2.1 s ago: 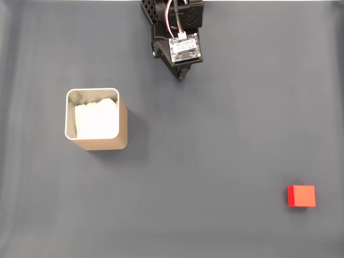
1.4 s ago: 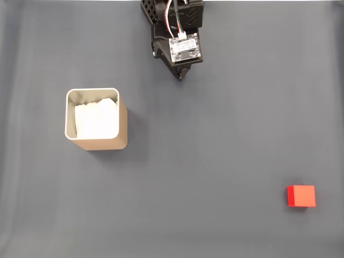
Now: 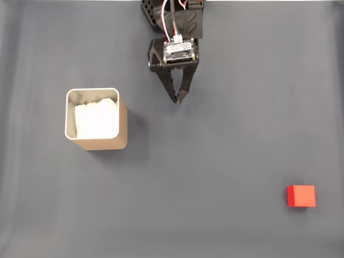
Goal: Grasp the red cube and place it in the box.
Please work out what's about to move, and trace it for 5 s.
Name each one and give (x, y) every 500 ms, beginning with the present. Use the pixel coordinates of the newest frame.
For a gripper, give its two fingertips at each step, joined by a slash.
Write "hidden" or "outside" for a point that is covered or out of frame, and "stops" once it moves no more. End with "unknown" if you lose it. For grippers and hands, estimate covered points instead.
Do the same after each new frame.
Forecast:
black robot gripper: (175, 102)/(180, 103) (198, 111)/(203, 111) (232, 121)/(238, 121) (249, 142)/(267, 137) (266, 163)/(295, 153) (275, 180)/(309, 167) (278, 194)/(314, 179) (282, 205)/(318, 189) (284, 205)/(320, 189) (285, 203)/(320, 187) (285, 202)/(318, 188)

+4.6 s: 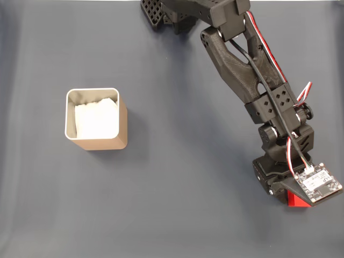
red cube: (302, 196) (303, 198) (304, 199) (305, 200) (304, 200) (304, 200) (303, 200) (301, 190) (286, 166) (244, 142) (179, 130)
black robot gripper: (285, 203)/(320, 187) (285, 202)/(317, 188) (285, 202)/(315, 189) (286, 203)/(314, 190) (289, 206)/(317, 191) (291, 209)/(319, 192) (290, 208)/(313, 193) (288, 198)/(311, 184) (271, 174)/(299, 160) (229, 150)/(259, 139) (165, 135)/(195, 132)

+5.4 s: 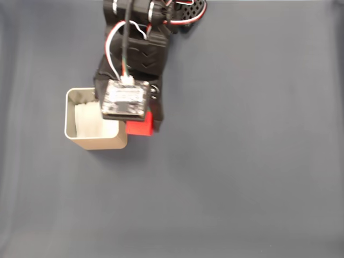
red cube: (139, 123) (115, 110) (99, 104) (92, 104) (89, 107) (96, 120) stops
black robot gripper: (124, 128)/(157, 131) (101, 109)/(133, 120) (86, 105)/(117, 118) (80, 104)/(110, 118) (75, 103)/(106, 120) (74, 100)/(112, 124) (73, 101)/(115, 126) (78, 107)/(100, 124) (121, 126)/(125, 128) (175, 132)/(180, 133) (182, 124)/(186, 125)

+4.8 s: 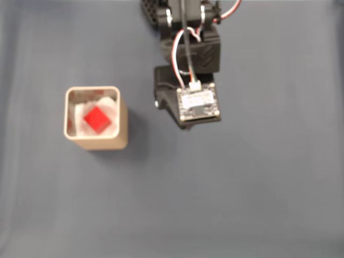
black robot gripper: (185, 128)/(189, 129) (178, 118)/(182, 119) (172, 105)/(177, 107) (170, 99)/(174, 100) (171, 91)/(174, 91) (172, 82)/(175, 82) (172, 79)/(175, 79) stops

